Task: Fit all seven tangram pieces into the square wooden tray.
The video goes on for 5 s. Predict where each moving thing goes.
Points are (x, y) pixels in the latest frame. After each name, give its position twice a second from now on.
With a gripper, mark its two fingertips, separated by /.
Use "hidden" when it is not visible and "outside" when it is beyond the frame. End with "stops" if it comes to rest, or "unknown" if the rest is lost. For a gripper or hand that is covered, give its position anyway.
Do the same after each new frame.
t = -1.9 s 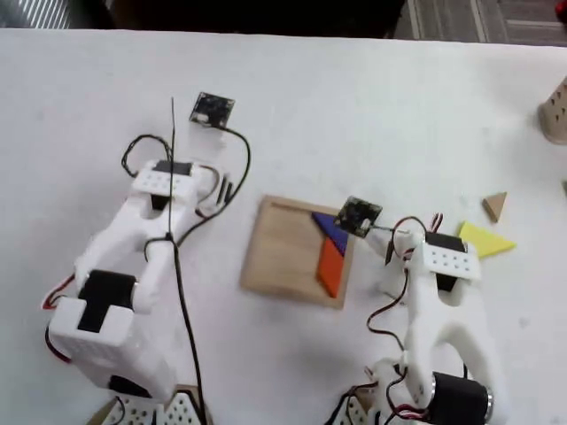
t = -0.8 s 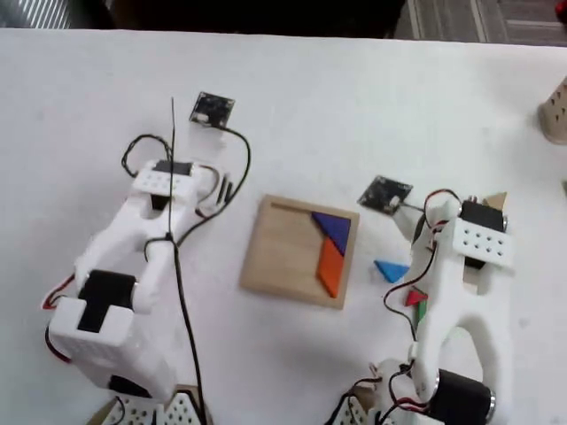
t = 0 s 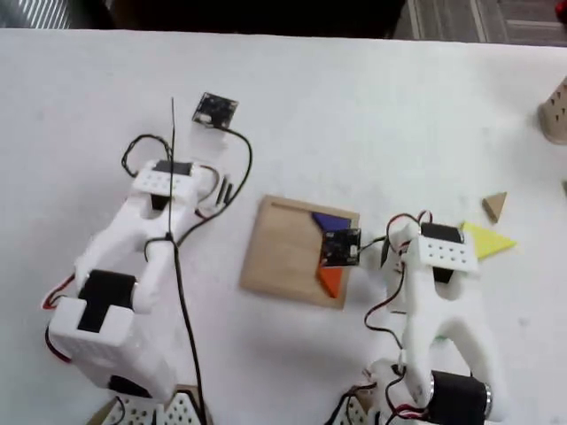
small blue triangle: hidden hidden (391, 265) (394, 251) hidden hidden hidden hidden (287, 240) stops
left gripper: (198, 204)/(207, 206) (198, 204)/(207, 206) (198, 204)/(207, 206) (198, 204)/(207, 206) (185, 198)/(194, 200) (169, 192)/(178, 192) (159, 188)/(168, 188) (159, 188)/(168, 188) (183, 197)/(192, 198) (222, 219)/(230, 223) (260, 242)/(268, 247)
right gripper: (393, 279)/(393, 258) (393, 278)/(393, 261) (392, 273)/(393, 258) (392, 259)/(397, 245) (356, 253)/(362, 238) (311, 249)/(317, 234) (285, 248)/(288, 232) (283, 240)/(286, 220) (357, 236)/(372, 221) (380, 255)/(397, 246) (403, 275)/(422, 270)

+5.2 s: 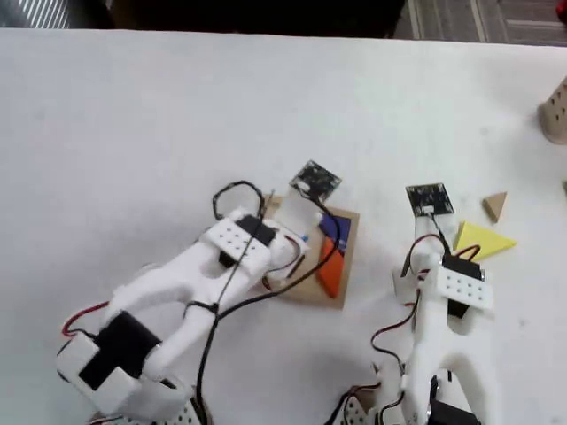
small blue triangle: (287, 240) hidden hidden hidden (287, 214) hidden hidden (287, 214) stops
left gripper: (276, 251)/(283, 257) (283, 237)/(291, 244) (287, 226)/(294, 232) (278, 224)/(286, 229) (277, 230)/(285, 235) (299, 240)/(307, 246) (293, 223)/(301, 229) (228, 234)/(237, 238) (208, 231)/(217, 234) (199, 224)/(207, 226) (195, 221)/(204, 223)
right gripper: (412, 283)/(432, 280) (413, 283)/(433, 280) (413, 283)/(433, 280) (413, 283)/(433, 280) (413, 283)/(433, 280) (413, 283)/(433, 280) (420, 285)/(439, 283) (413, 265)/(431, 261) (385, 254)/(401, 249) (352, 245)/(366, 239) (338, 241)/(351, 234)

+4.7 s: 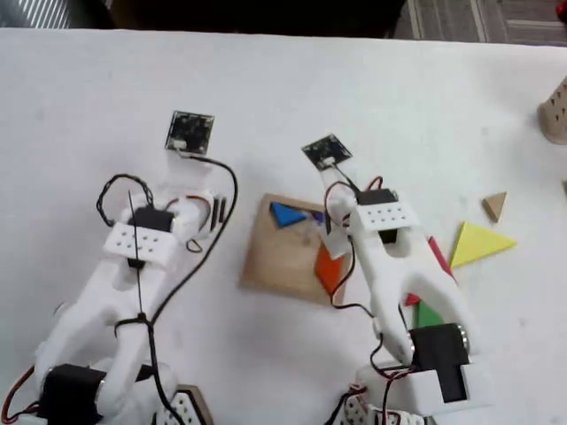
small blue triangle: (286, 214) (285, 215) (284, 217) (283, 217) (283, 217) (281, 219) (277, 221) stops
purple triangle: (332, 228) (331, 229) (330, 229) (330, 230) (330, 230) hidden (326, 243) (327, 243) hidden (327, 243) (327, 243)
orange parallelogram: (329, 267) (328, 267) (327, 267) (327, 267) (327, 267) (325, 268) (319, 270) stops
right gripper: (338, 242)/(352, 235) (338, 241)/(351, 234) (337, 241)/(349, 233) (342, 240)/(354, 233) (334, 243)/(346, 235) (312, 245)/(323, 236) (311, 241)/(322, 232) (318, 241)/(328, 231) (303, 254)/(314, 245) (307, 251)/(318, 241) (318, 247)/(329, 238)

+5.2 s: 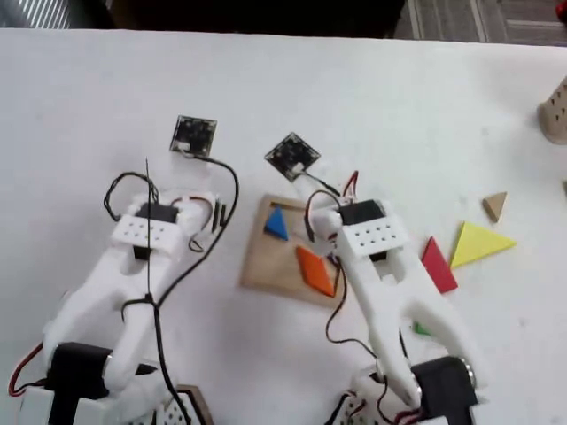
purple triangle: (327, 243) (327, 243) (327, 243) (327, 243) (327, 243) (327, 243) (328, 243) (330, 242) (333, 240) (335, 238) (337, 235)
left gripper: (197, 224)/(206, 226) (197, 224)/(206, 226) (197, 224)/(206, 226) (198, 225)/(207, 227) (224, 240)/(232, 244) (259, 255)/(267, 261) (276, 243)/(284, 249) (287, 224)/(295, 229) (296, 231)/(303, 236) (304, 238)/(311, 244) (305, 246)/(313, 252)
right gripper: (322, 247)/(333, 237) (361, 253)/(372, 244) (407, 274)/(420, 268) (461, 285)/(475, 282) (506, 294)/(521, 293) (522, 304)/(536, 303) (528, 309)/(542, 309) (532, 313)/(547, 313) (531, 313)/(545, 312) stops

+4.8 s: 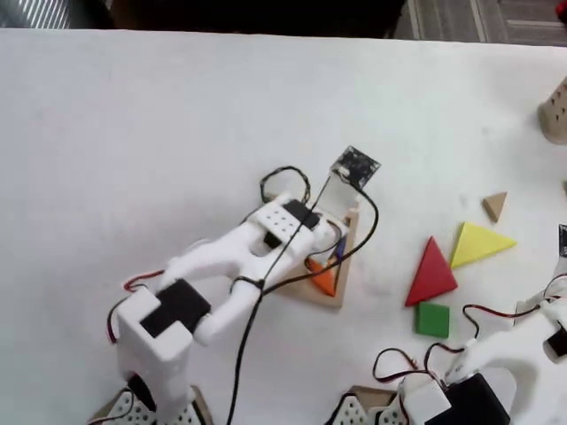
orange parallelogram: (320, 270) (323, 269) (327, 268) (333, 266) hidden (333, 266) stops
left gripper: (309, 242)/(316, 248) (300, 253)/(307, 259) (297, 262)/(304, 268) (317, 266)/(324, 273) (307, 256)/(314, 262) (285, 231)/(293, 236) (291, 224)/(299, 230) (287, 227)/(295, 232) (248, 211)/(256, 215) (210, 192)/(219, 195) (211, 190)/(220, 192)
right gripper: (528, 313)/(542, 312) (525, 311)/(539, 310) (522, 309)/(536, 308) (522, 309)/(536, 308) (522, 309)/(536, 308) (522, 309)/(536, 308) (522, 309)/(536, 308) (522, 309)/(536, 308) (520, 295)/(535, 296) (500, 250)/(516, 255) (487, 217)/(504, 224)

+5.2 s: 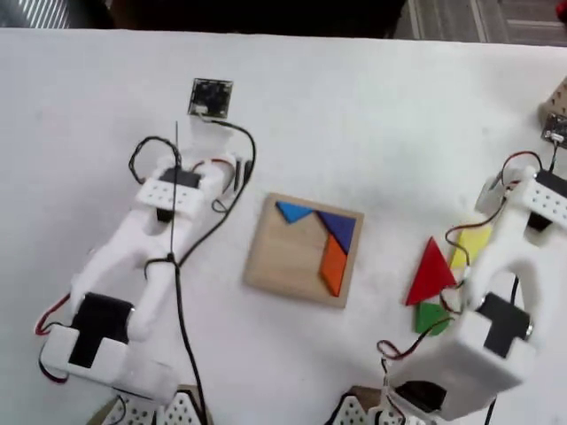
small tan triangle: hidden hidden hidden hidden hidden (494, 200) (451, 214) hidden hidden hidden (309, 252)
right gripper: (485, 208)/(504, 216) (481, 200)/(504, 208) (481, 198)/(504, 206) (484, 200)/(504, 207) (486, 194)/(504, 202) (484, 195)/(503, 202) (439, 208)/(459, 214) (358, 231)/(379, 232) (308, 248)/(329, 247) (298, 253)/(321, 251) (343, 247)/(366, 249)

